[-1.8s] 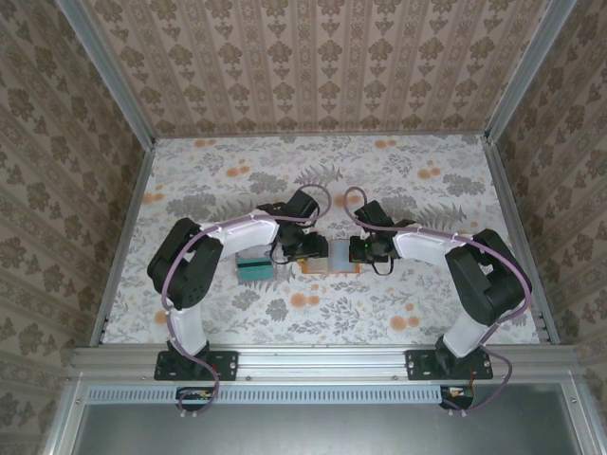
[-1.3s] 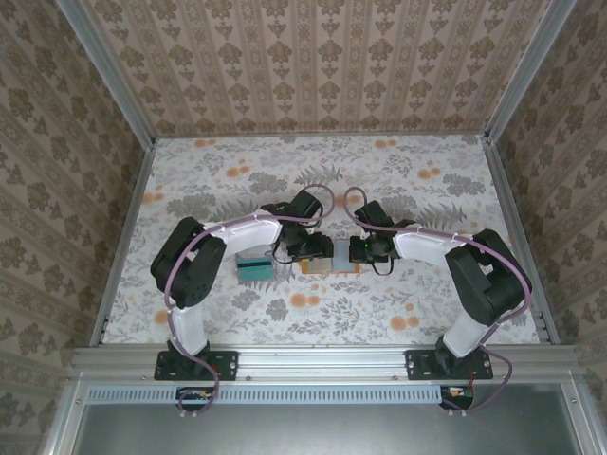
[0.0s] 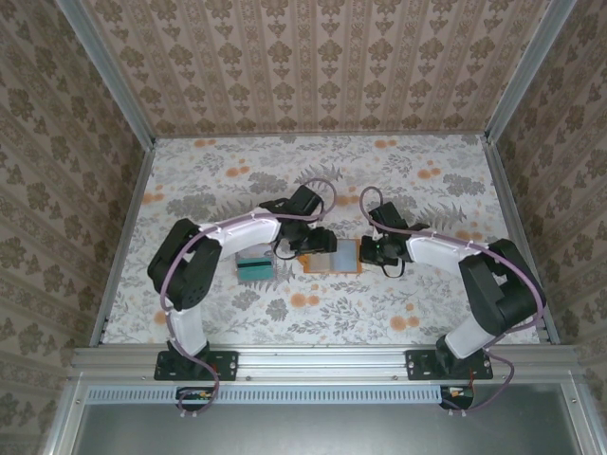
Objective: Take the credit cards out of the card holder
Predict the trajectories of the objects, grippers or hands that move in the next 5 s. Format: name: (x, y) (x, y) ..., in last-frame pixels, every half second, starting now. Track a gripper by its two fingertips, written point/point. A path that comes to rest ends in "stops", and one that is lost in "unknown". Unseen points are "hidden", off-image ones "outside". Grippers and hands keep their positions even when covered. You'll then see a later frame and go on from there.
robot's left gripper: (316, 252)/(332, 250) (306, 252)/(322, 249) (308, 257)/(324, 254) (315, 257)/(332, 256) (315, 253)/(343, 252) (313, 252)/(342, 251) (309, 251)/(319, 250) (311, 255)/(317, 254) stops
robot's right gripper: (362, 256)/(365, 257) (355, 256)/(358, 256) (355, 256)/(358, 256) (355, 256)/(358, 256) (355, 256)/(358, 256) (357, 255)/(361, 256) (340, 243)/(344, 244) (331, 251)/(334, 252) (331, 255)/(334, 257) (330, 256)/(331, 256) (336, 255)/(337, 255)

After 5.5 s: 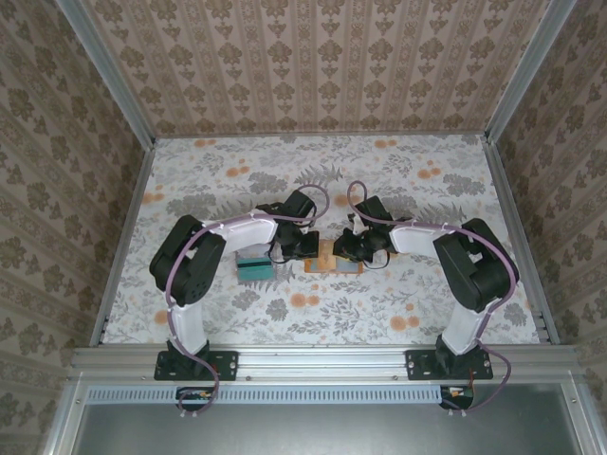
gold credit card: (325, 255) (332, 254) (339, 252) (351, 247) (324, 230) (288, 218) (259, 227) (254, 235) stops
robot's left gripper: (313, 257)/(314, 257) (313, 257)/(314, 257) (313, 257)/(314, 257) (313, 253)/(315, 253) (274, 216)/(300, 211) (204, 231)/(236, 216) (163, 258)/(195, 236) (159, 270)/(191, 247) (158, 272)/(190, 248) (167, 264)/(196, 244) (216, 240)/(238, 230)
robot's right gripper: (333, 254)/(337, 255) (333, 255)/(334, 255) (346, 252)/(347, 252) (359, 242)/(360, 243) (346, 219)/(346, 219) (288, 212)/(289, 211) (263, 223)/(263, 222) (258, 236)/(258, 235) (256, 239)/(257, 231) (261, 231)/(264, 222) (309, 214)/(317, 208)

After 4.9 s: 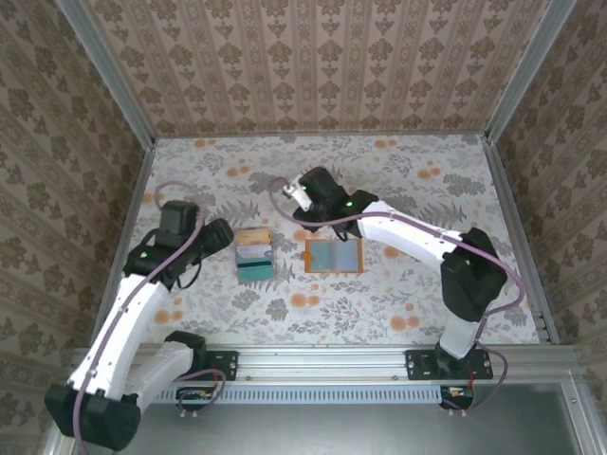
robot's left gripper: (202, 243)/(225, 231) (276, 230)/(292, 226) (307, 250)/(319, 248) (310, 253)/(322, 251) (309, 253)/(321, 252) (315, 253)/(326, 251) (321, 253)/(333, 252) (341, 247)/(352, 247) (343, 239)/(356, 239) (319, 232)/(331, 231) (308, 245)/(319, 244)
robot's right gripper: (299, 214)/(306, 207) (347, 233)/(354, 231) (352, 253)/(357, 253) (355, 257)/(360, 257) (356, 258)/(361, 258) (356, 258)/(361, 259) (355, 258)/(360, 258) (363, 249)/(371, 250) (364, 249)/(372, 250) (361, 248)/(369, 250) (356, 256)/(364, 257)

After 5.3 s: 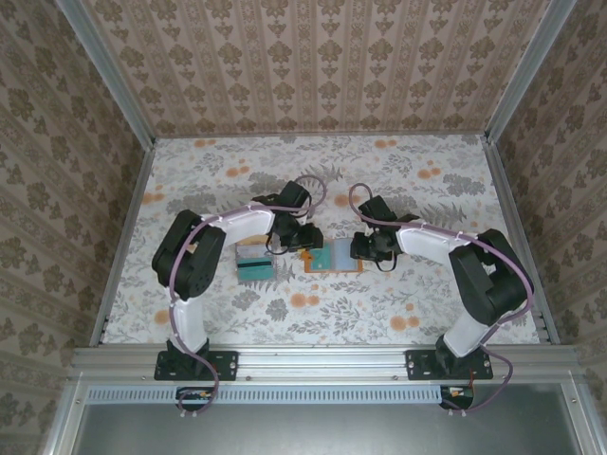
robot's left gripper: (308, 249)/(319, 248) (310, 251)/(321, 249) (314, 252)/(325, 251) (314, 252)/(326, 251) (315, 252)/(326, 251) (315, 252)/(326, 251) stops
robot's right gripper: (354, 254)/(363, 255) (355, 255)/(363, 257) (356, 253)/(364, 255) (346, 244)/(354, 245) (336, 244)/(341, 245) (334, 250)/(340, 252) (335, 252)/(340, 254) (338, 251)/(343, 253) stops

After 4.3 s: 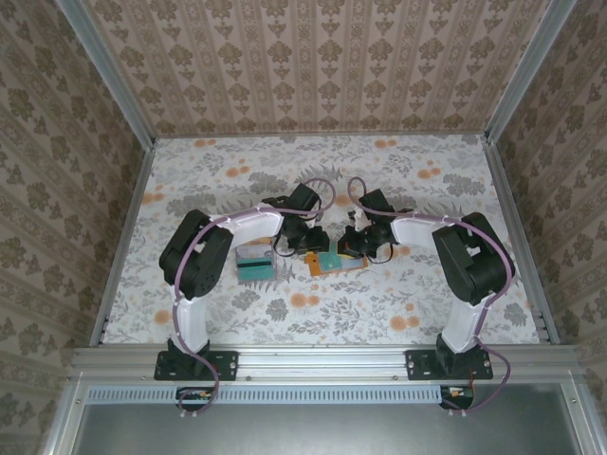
teal credit card: (330, 255) (330, 255) (333, 255) (336, 254) (336, 253) (337, 252) (339, 251) (340, 251) (349, 248) (351, 243) (351, 237)
robot's left gripper: (316, 252)/(325, 251) (319, 252)/(319, 252) (321, 252)/(321, 252) (320, 253)/(320, 253) (319, 252)/(319, 252) (319, 253)/(319, 253) (319, 253)/(319, 253) (319, 253)/(319, 253) (319, 253)/(319, 253) (319, 253)/(319, 253) (314, 236)/(330, 236)
robot's right gripper: (337, 254)/(338, 254) (339, 253)/(340, 253) (342, 253)/(343, 253) (346, 252)/(346, 252) (345, 250)/(346, 251) (344, 250)/(345, 250) (348, 248)/(348, 248) (349, 248)/(349, 248) (357, 245)/(357, 245) (366, 238)/(366, 238) (368, 229)/(368, 230)

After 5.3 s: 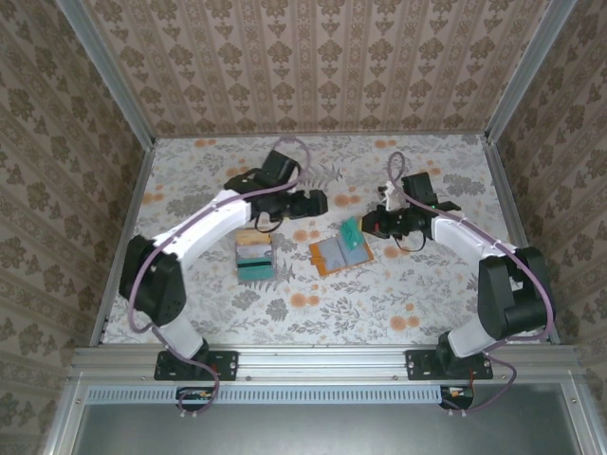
teal credit card: (351, 233) (299, 227) (253, 243) (253, 250) (253, 257) (254, 260) stops
robot's left gripper: (292, 214)/(321, 209) (223, 208)/(253, 193) (186, 231)/(215, 211) (180, 242)/(209, 220) (180, 245)/(209, 223) (182, 247)/(211, 225) (186, 246)/(214, 225) (233, 240)/(258, 226) (290, 242)/(307, 238) (308, 252)/(318, 249) (315, 249)/(322, 248)
robot's right gripper: (358, 228)/(359, 228) (305, 221)/(305, 221) (257, 235)/(257, 235) (254, 248)/(254, 247) (254, 253)/(255, 252) (260, 260)/(261, 255) (263, 254)/(267, 246) (318, 216)/(325, 214) (363, 242)/(368, 243) (362, 254)/(366, 255) (360, 255)/(365, 256)

